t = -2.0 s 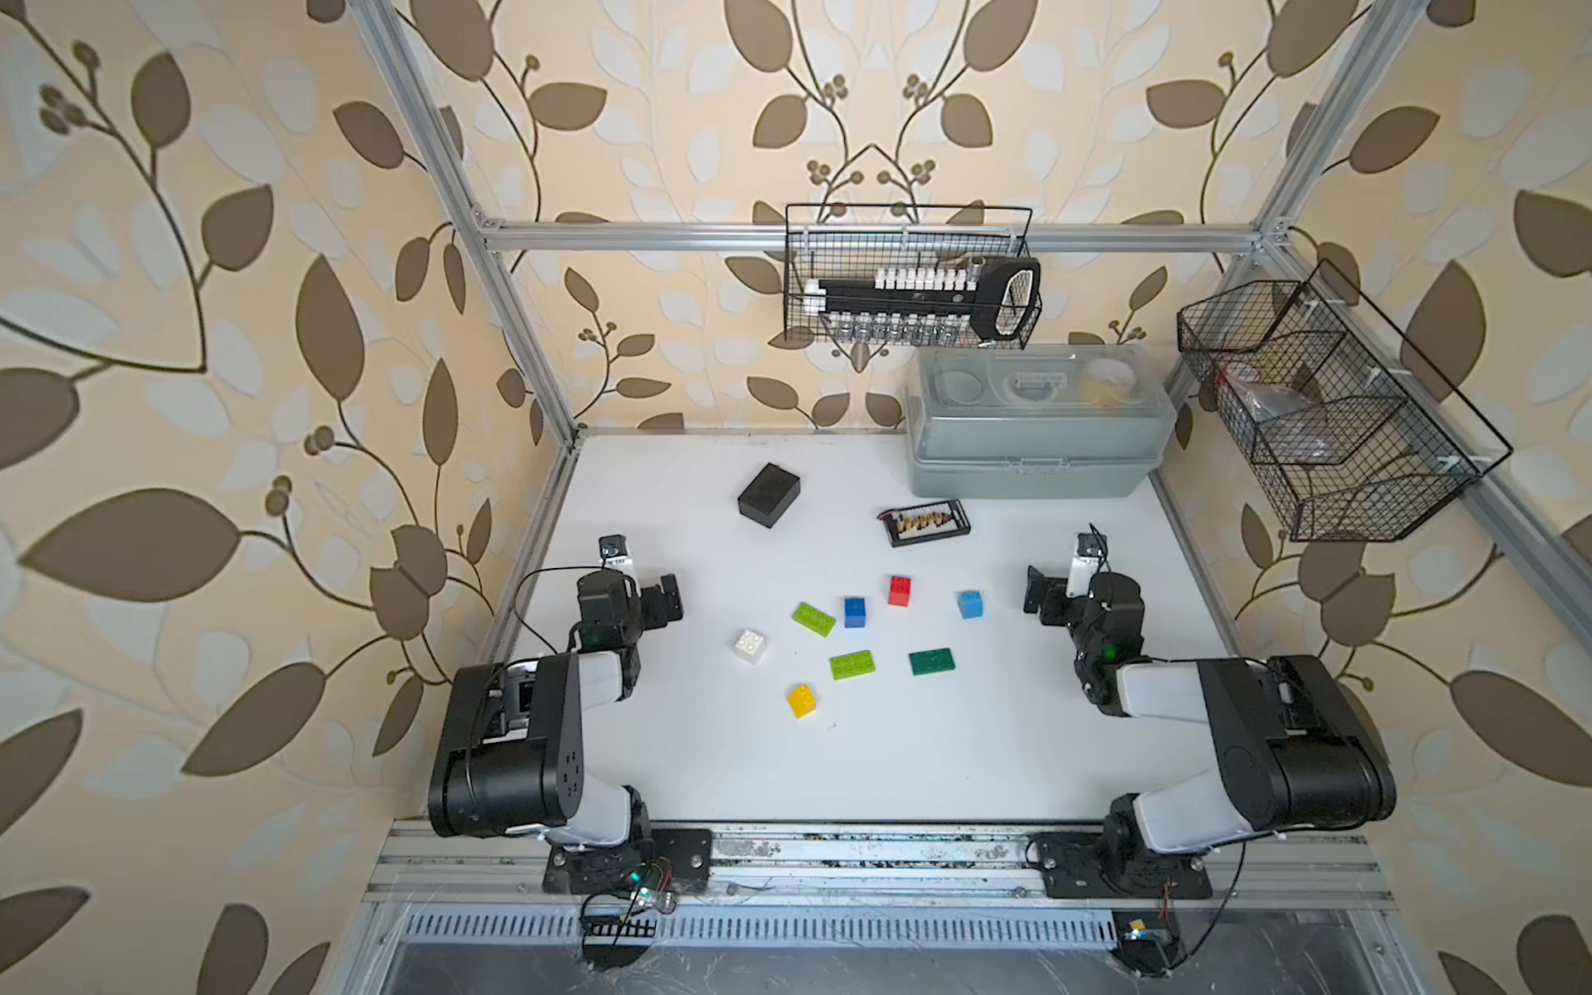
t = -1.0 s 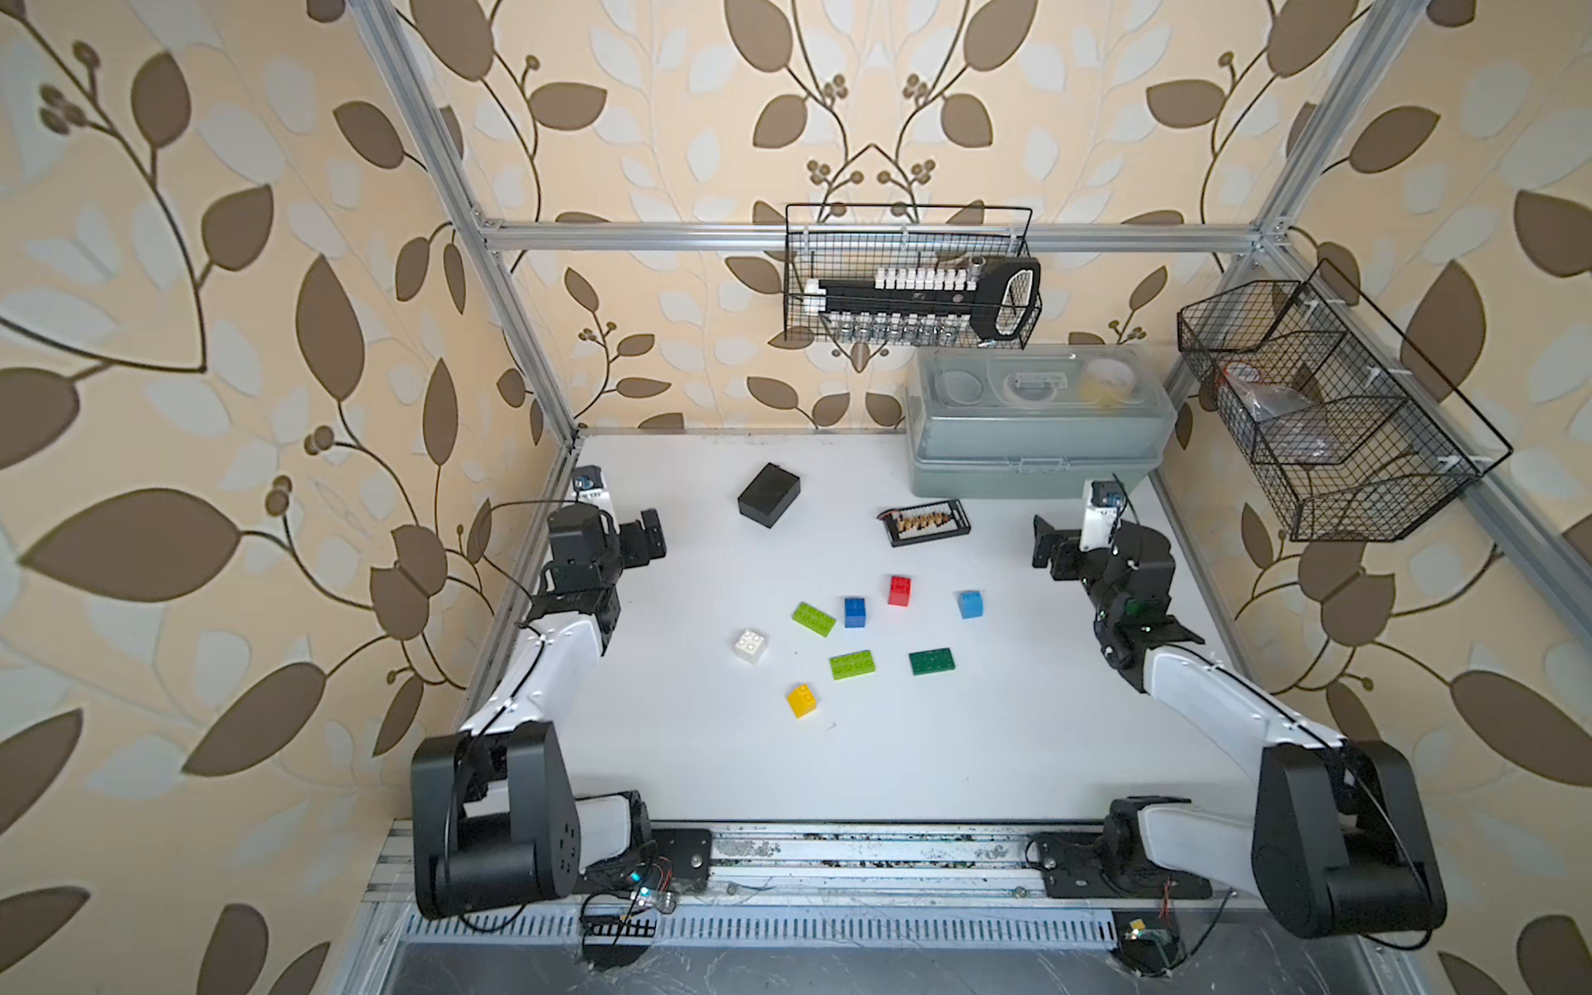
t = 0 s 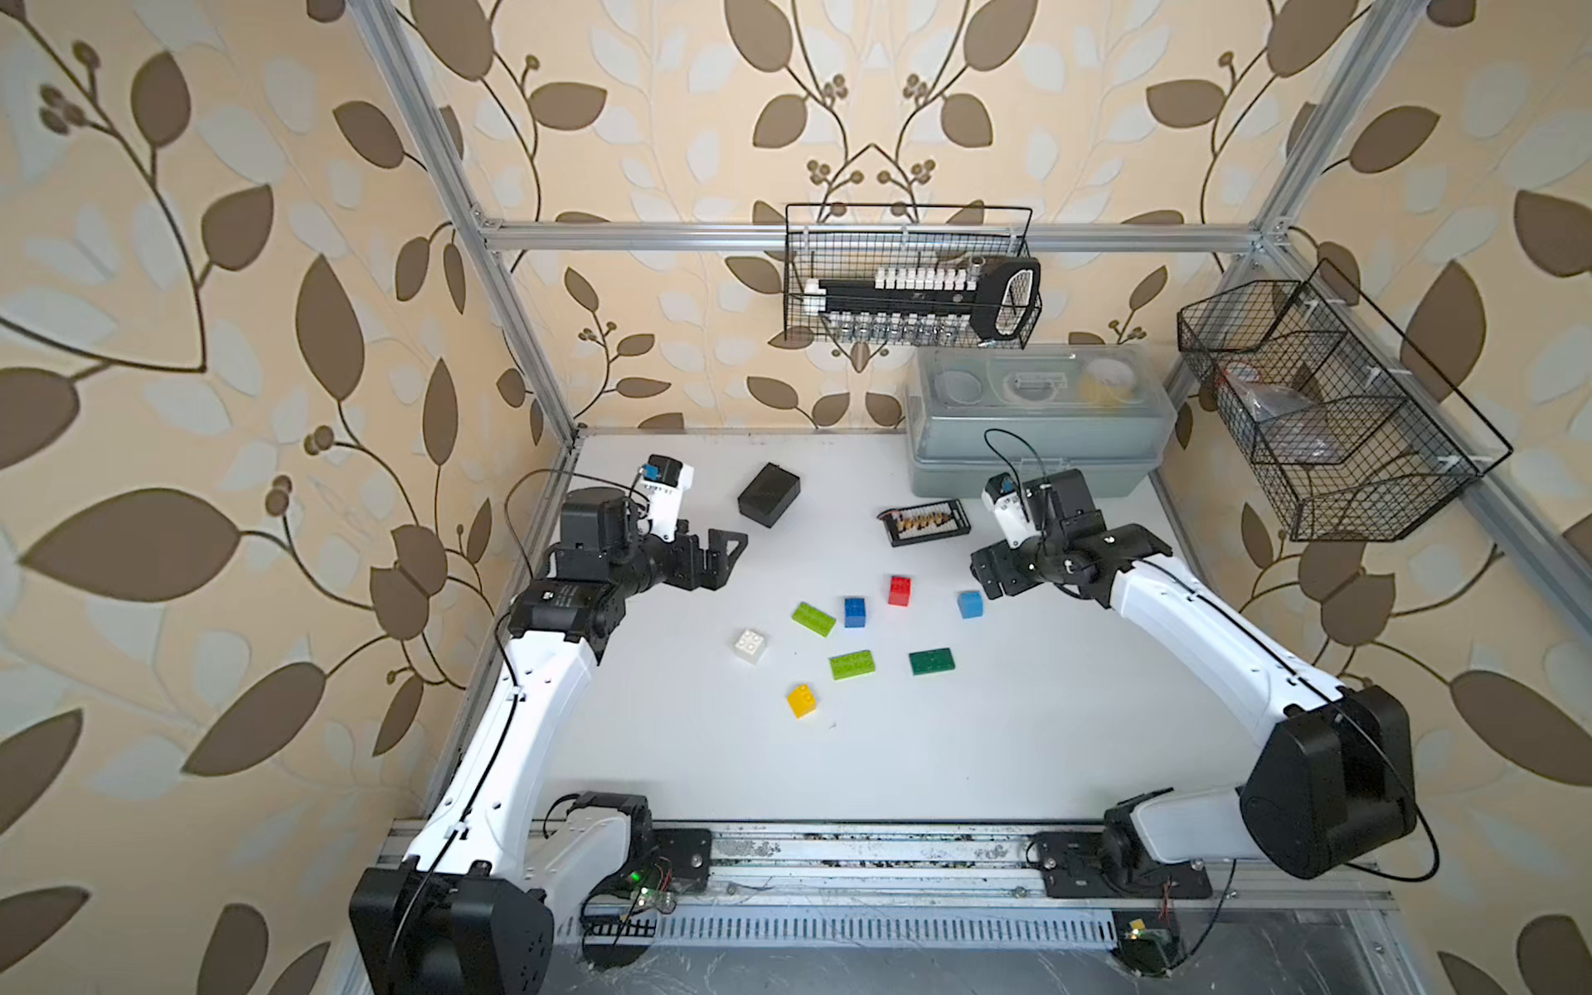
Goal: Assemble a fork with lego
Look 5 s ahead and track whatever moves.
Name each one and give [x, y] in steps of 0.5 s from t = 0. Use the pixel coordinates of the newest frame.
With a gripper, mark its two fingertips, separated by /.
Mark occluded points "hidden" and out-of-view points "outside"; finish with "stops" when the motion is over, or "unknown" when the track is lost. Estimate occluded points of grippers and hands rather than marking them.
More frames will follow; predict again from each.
light blue square brick: [970, 602] [970, 602] [970, 602] hidden hidden [973, 577] [968, 589] [955, 627] [948, 655] stops
robot's left gripper: [688, 526]/[745, 539] [745, 555]/[798, 576] [769, 557]/[820, 579] [769, 555]/[821, 577] [769, 556]/[821, 577] [769, 556]/[821, 578] [780, 539]/[829, 569] [783, 565]/[828, 603] [782, 596]/[825, 633] stops
robot's right gripper: [974, 570]/[1026, 548] [960, 605]/[1007, 592] [958, 615]/[998, 606] [959, 602]/[987, 596] [962, 607]/[984, 602] [964, 600]/[979, 595] [965, 582]/[975, 567] [954, 638]/[954, 618] [950, 667]/[946, 648] stops

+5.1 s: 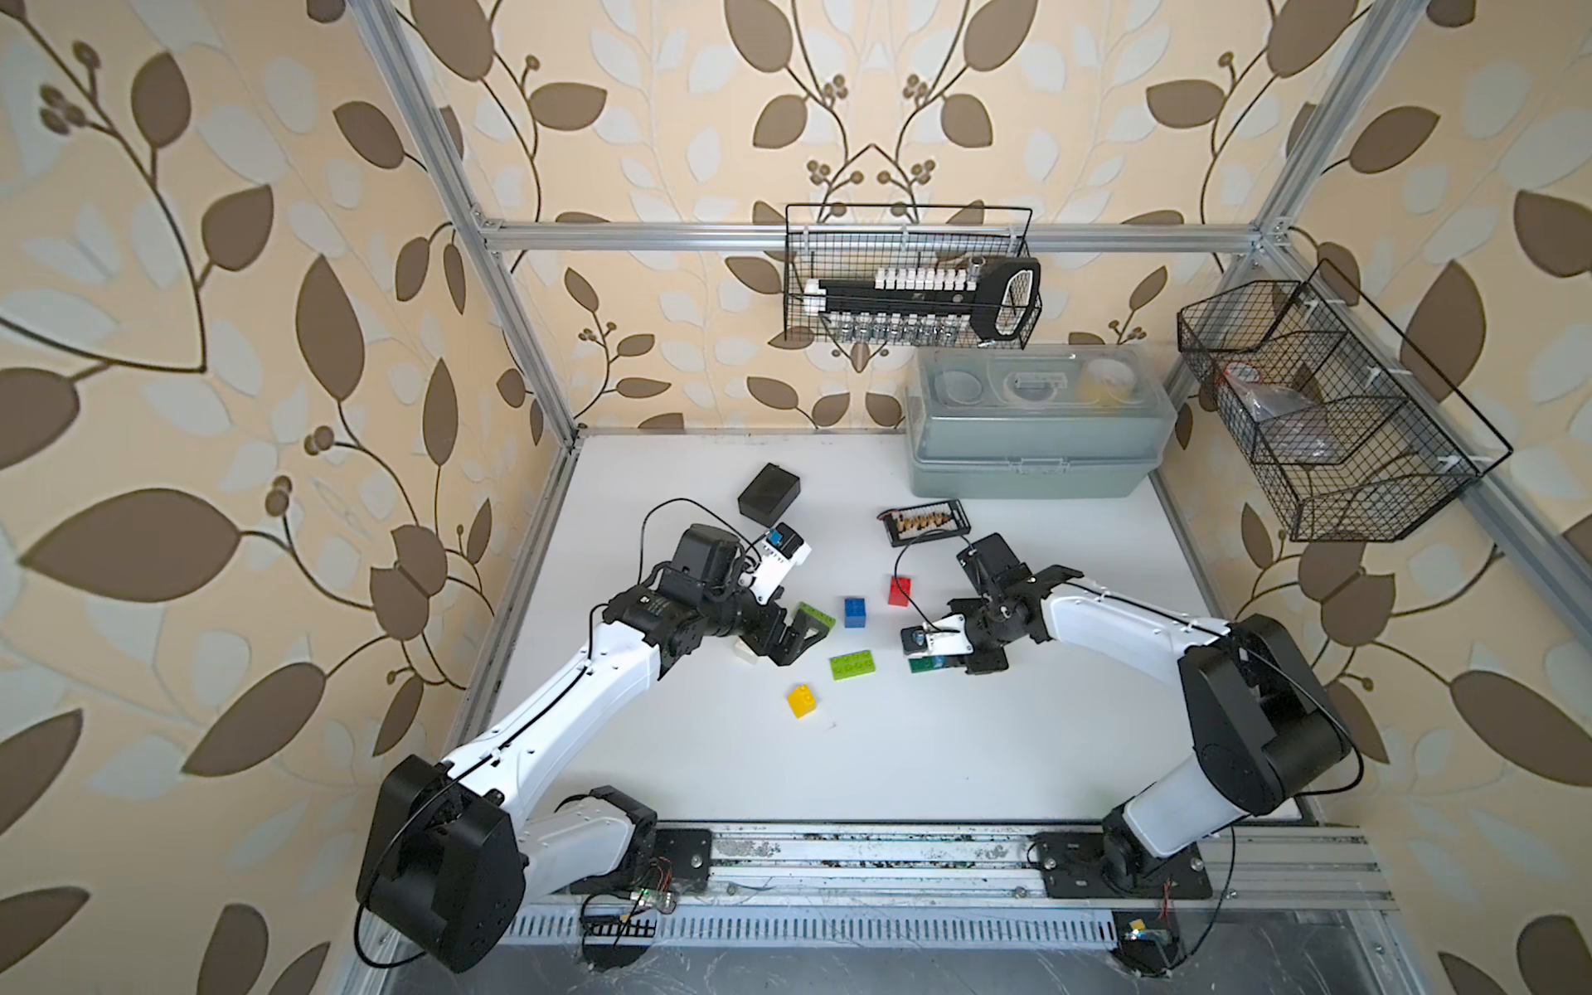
robot's left gripper: [782, 593]/[825, 631] [783, 593]/[825, 632] [785, 594]/[826, 633] [786, 591]/[827, 631] [789, 591]/[829, 631] [791, 589]/[830, 629] [788, 587]/[828, 629] [788, 587]/[828, 630] [757, 557]/[804, 596] [684, 566]/[742, 588] [654, 592]/[716, 602]
robot's right gripper: [946, 664]/[941, 646] [939, 656]/[935, 638] [944, 657]/[944, 639] [948, 657]/[948, 640] [950, 655]/[949, 638] [956, 664]/[956, 647] [953, 663]/[956, 647] [948, 669]/[958, 636] [909, 616]/[922, 576] [850, 668]/[851, 624] [815, 703]/[805, 660]

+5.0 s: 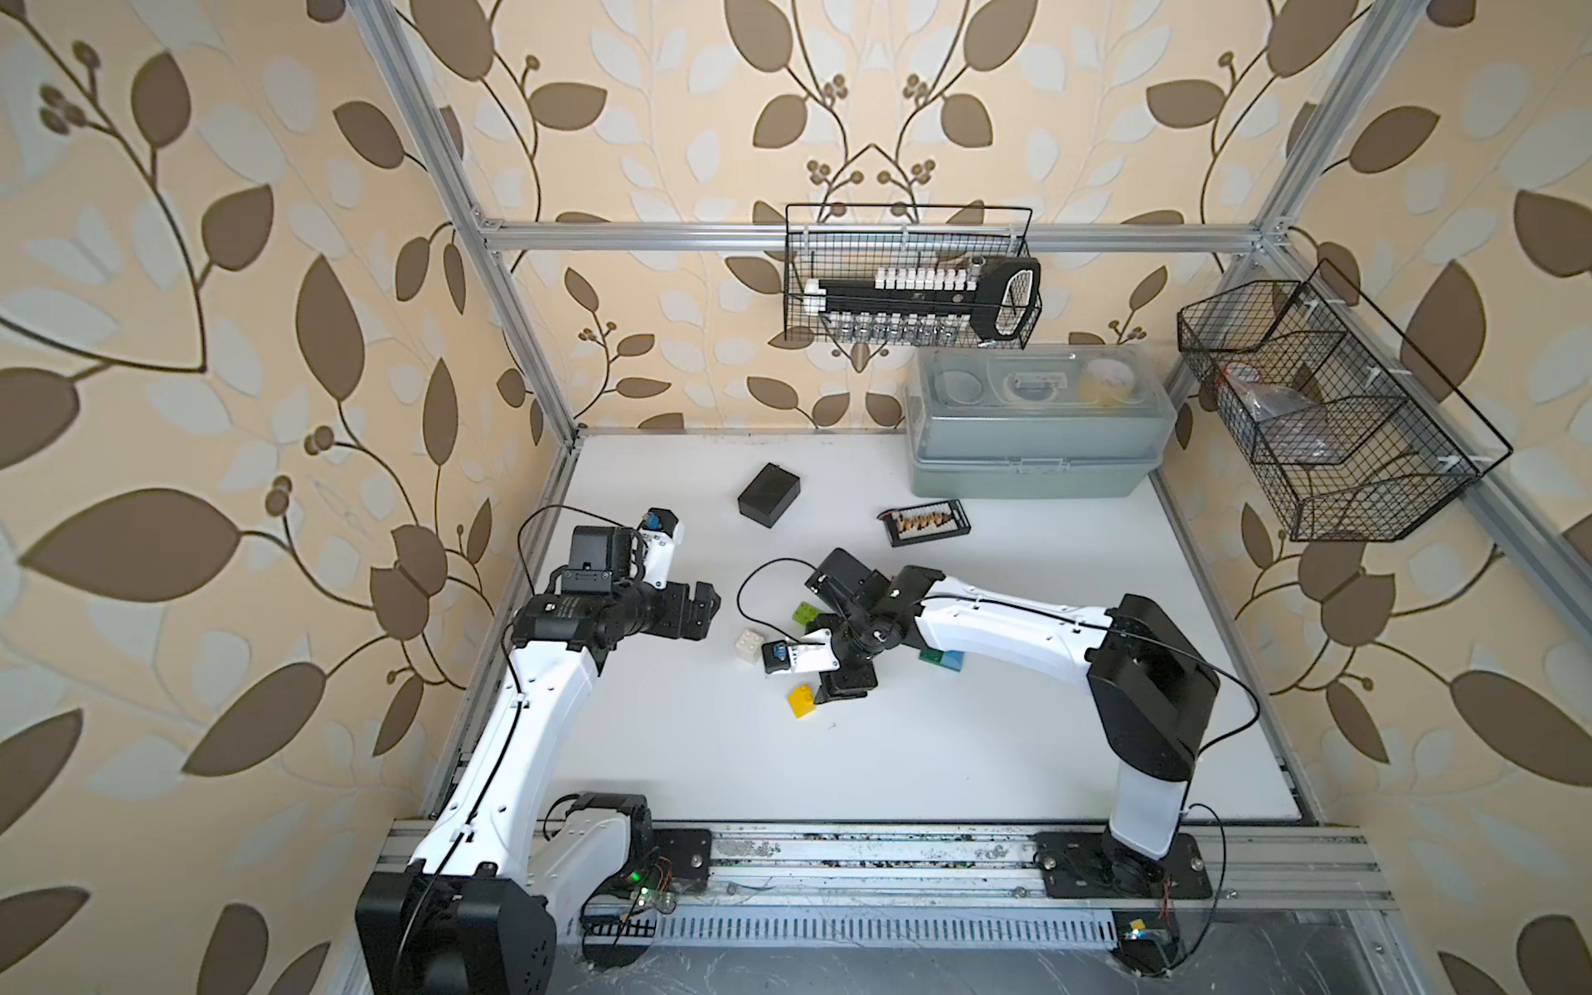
yellow square brick: [801, 699] [801, 701] [801, 704] [796, 683] [791, 661] [789, 620] [793, 611] [799, 610] stops
robot's right gripper: [817, 701]/[807, 659] [810, 722]/[797, 687] [810, 714]/[802, 689] [804, 705]/[798, 689] [793, 668]/[792, 650] [785, 615]/[790, 598] [802, 616]/[810, 602] stops

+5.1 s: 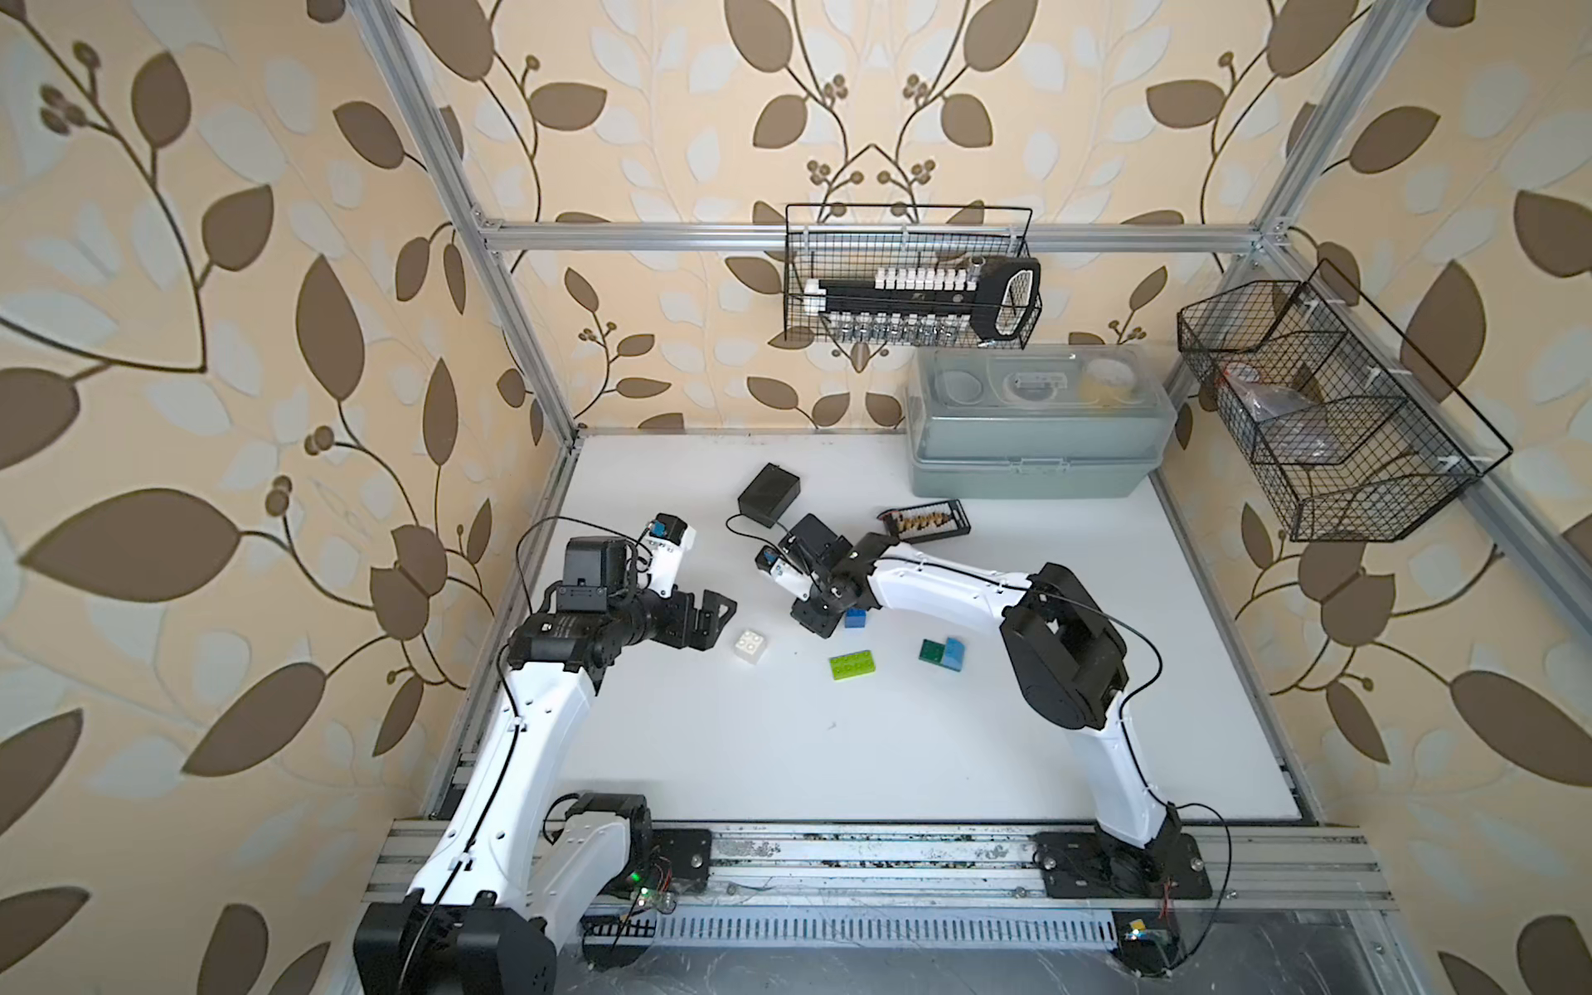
yellow square brick: [808, 614] [806, 612] [820, 627] [831, 639] [833, 639] [828, 645] [812, 658] stops
robot's right gripper: [806, 617]/[815, 603] [806, 617]/[814, 603] [824, 638]/[829, 622] [831, 648]/[835, 632] [835, 648]/[839, 632] [840, 648]/[841, 631] [807, 668]/[807, 649] stops

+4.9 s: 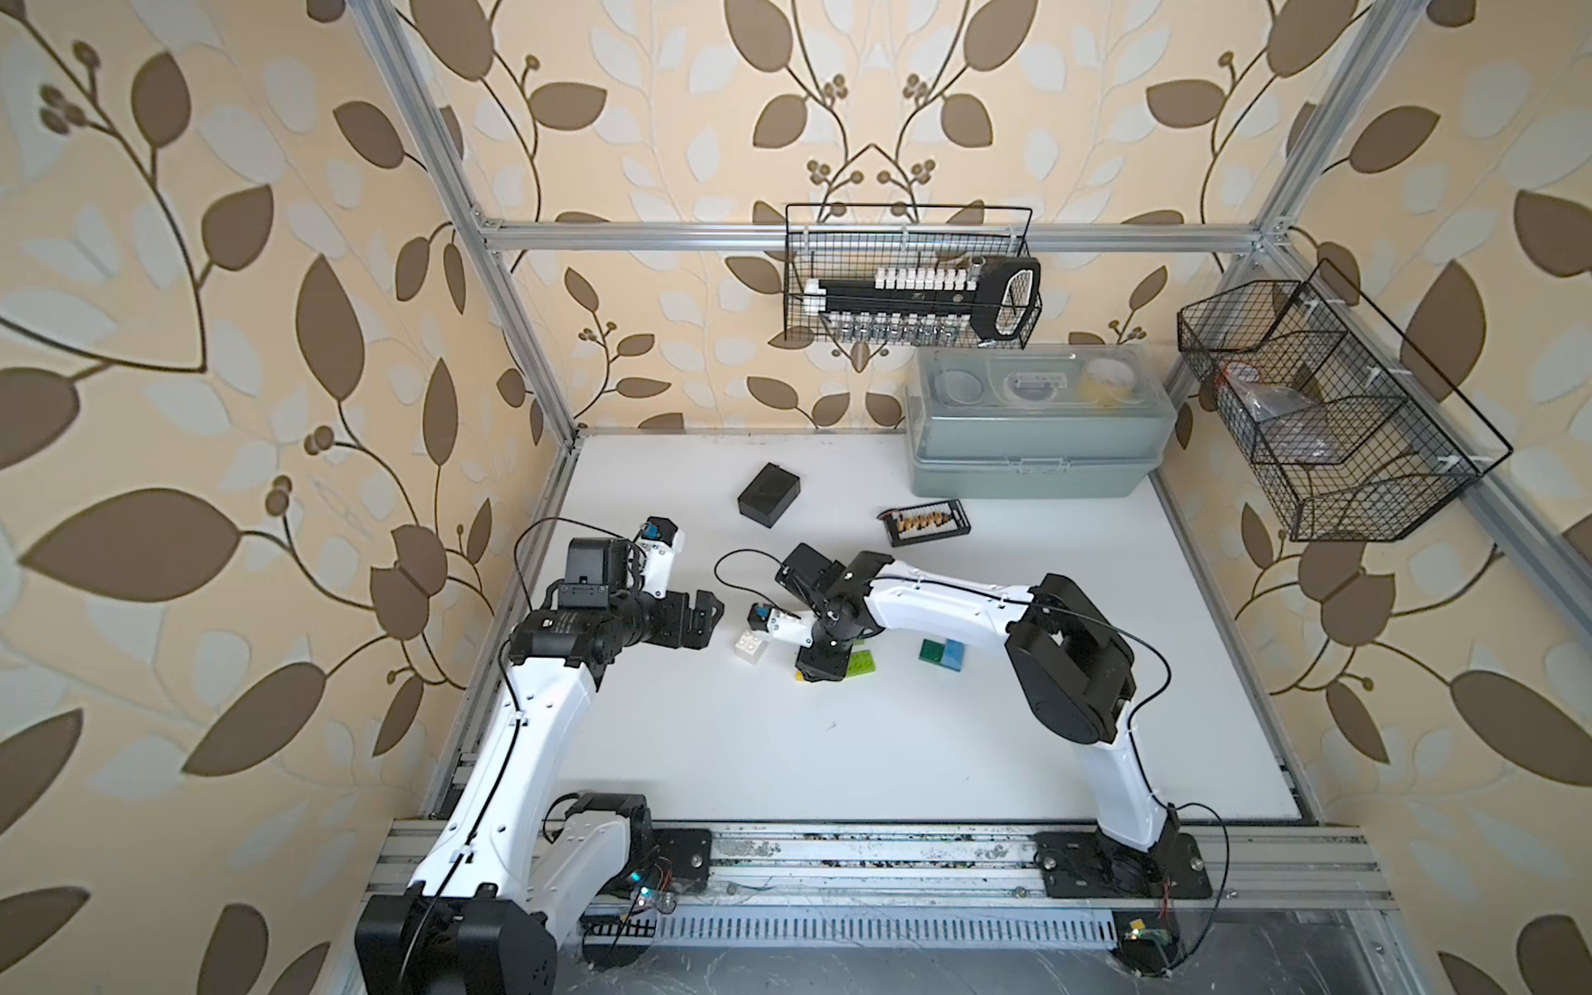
yellow square brick: [808, 669] [813, 654] [829, 635] stops
robot's right gripper: [809, 678]/[816, 653] [815, 661]/[819, 645] [839, 643]/[839, 626] [841, 641]/[841, 625] [842, 640]/[841, 624] [835, 638]/[835, 622] [831, 639]/[833, 623] [833, 640]/[835, 624] [833, 638]/[835, 623] [835, 639]/[836, 623] [848, 642]/[850, 626]

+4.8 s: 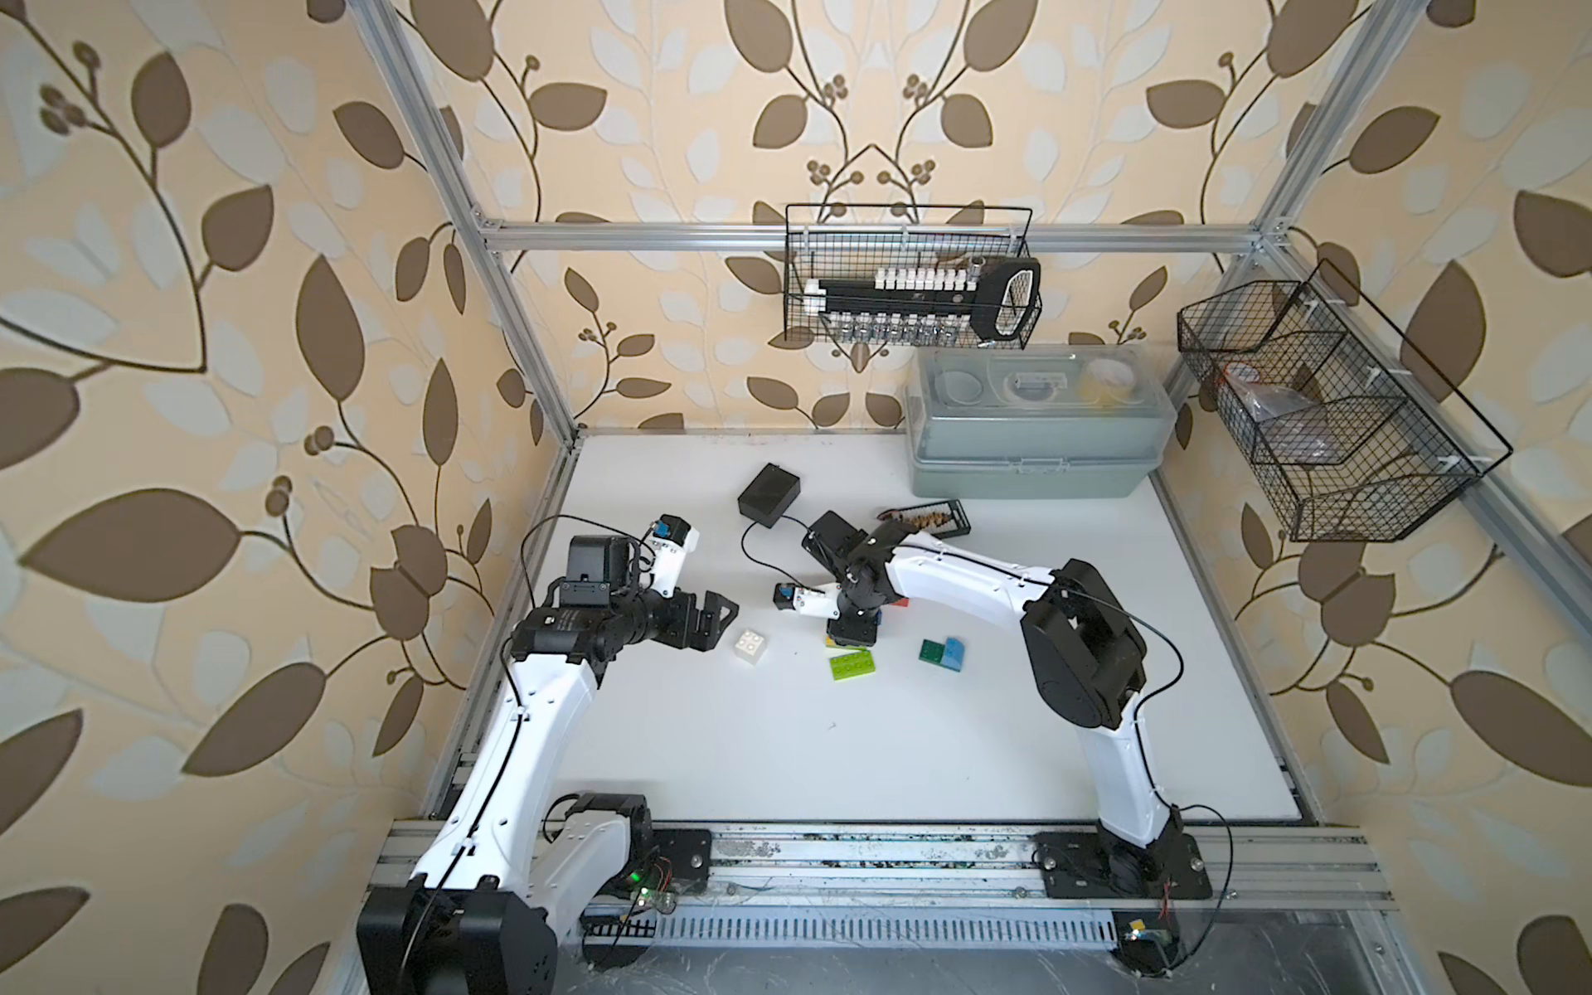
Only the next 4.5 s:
dark blue square brick: [868, 612] hidden hidden [868, 612] [868, 612] [868, 612] [871, 612] [873, 612] [877, 592] [912, 621]
robot's left gripper: [679, 594]/[735, 609] [679, 594]/[735, 609] [679, 586]/[735, 602] [690, 576]/[744, 594] [720, 587]/[770, 611] [722, 590]/[773, 613] [722, 590]/[773, 613] [722, 592]/[773, 615] [727, 585]/[778, 611] [770, 604]/[813, 643]
robot's right gripper: [843, 641]/[845, 625] [849, 641]/[852, 624] [840, 640]/[848, 610] [828, 599]/[852, 566] [848, 597]/[881, 575] [854, 607]/[886, 590] [866, 617]/[890, 604] [871, 615]/[885, 608] [871, 592]/[884, 582] [917, 631]/[925, 617]

